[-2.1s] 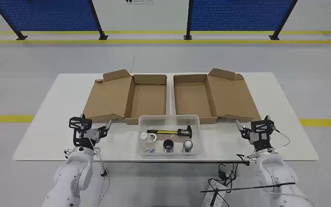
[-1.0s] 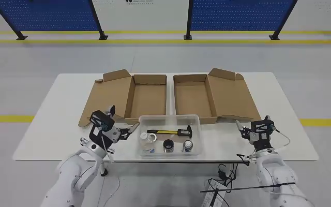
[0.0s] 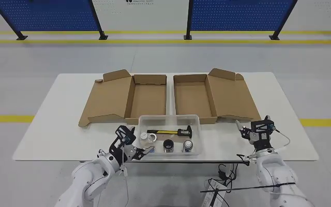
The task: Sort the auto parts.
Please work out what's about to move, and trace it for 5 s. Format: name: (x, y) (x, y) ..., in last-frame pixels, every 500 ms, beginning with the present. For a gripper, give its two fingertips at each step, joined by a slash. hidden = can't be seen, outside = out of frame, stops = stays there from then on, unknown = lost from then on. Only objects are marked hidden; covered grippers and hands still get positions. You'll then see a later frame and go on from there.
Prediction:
clear plastic water bottle: (147, 143) (147, 143) (147, 143) (148, 143) (150, 141) (150, 137) (151, 137) (154, 143) (152, 132) (149, 108) (147, 101)
robot's left gripper: (134, 129)/(156, 153) (138, 132)/(157, 156) (141, 133)/(159, 157) (144, 133)/(160, 155) (149, 135)/(159, 149) (148, 128)/(159, 141) (150, 125)/(160, 141) (153, 134)/(162, 155) (150, 125)/(160, 144) (146, 96)/(160, 109) (140, 90)/(155, 98)

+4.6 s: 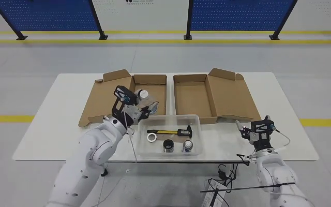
clear plastic water bottle: (148, 103) (146, 100) (145, 97) (144, 93) (141, 98) (139, 101) (139, 102) stops
robot's left gripper: (145, 94)/(159, 105) (140, 91)/(155, 98) (138, 88)/(153, 95) (140, 85)/(154, 91) (137, 91)/(151, 95) (135, 94)/(148, 98) (134, 95)/(147, 99) (127, 93)/(150, 100) (128, 84)/(154, 94) (151, 96)/(172, 119) (158, 119)/(174, 143)

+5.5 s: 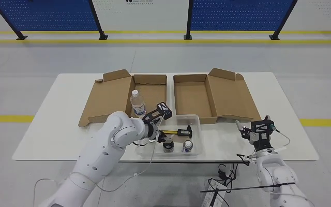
robot's left gripper: (157, 121)/(172, 145) (158, 120)/(173, 144) (157, 123)/(173, 147) (157, 127)/(173, 149) (157, 128)/(170, 147) (159, 135)/(167, 146) (163, 139)/(169, 148) (167, 143)/(167, 143) (170, 140)/(170, 141) (168, 140)/(168, 141) (170, 147)/(170, 147)

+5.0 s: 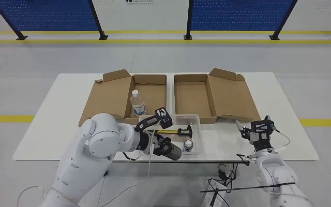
black cylindrical part: (172, 151) (172, 143) (172, 136) (171, 122) (169, 102) (168, 99) (166, 89) (162, 96) (159, 101) (158, 105) (157, 108)
robot's left gripper: (170, 147)/(170, 147) (171, 150)/(171, 151) (170, 147)/(171, 148) (170, 117)/(170, 118) (165, 98)/(166, 99) (166, 98)/(166, 98) (163, 84)/(163, 85) (159, 96)/(160, 96) (155, 100)/(155, 100) (155, 104)/(155, 105) (155, 108)/(155, 108)

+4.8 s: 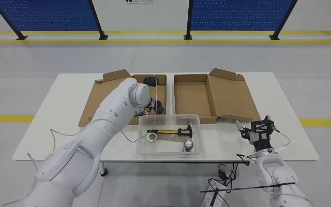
black cylindrical part: (158, 107) (157, 110) (156, 110) (155, 112) (154, 113) hidden hidden hidden hidden hidden hidden
robot's left gripper: (155, 106)/(156, 107) (154, 110)/(154, 110) (149, 110)/(157, 112) (144, 102)/(167, 110) (157, 94)/(179, 108) (170, 115)/(185, 140) (170, 118)/(184, 144) (174, 121)/(190, 144) (179, 128)/(202, 145) (178, 131)/(200, 148) (179, 137)/(196, 149)

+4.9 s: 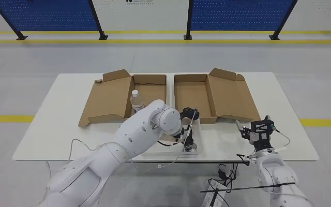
small spray can: (188, 146) (188, 146) (187, 146) (187, 146) (187, 146) (186, 146) (186, 146) (185, 145) (184, 145) (182, 145) (179, 147)
robot's left gripper: (178, 136)/(197, 150) (181, 139)/(193, 148) (181, 140)/(192, 149) (181, 141)/(192, 149) (175, 135)/(193, 149) (174, 135)/(193, 151) (176, 137)/(193, 151) (179, 140)/(192, 151) (181, 141)/(189, 148) (178, 132)/(187, 138) (178, 134)/(186, 142)

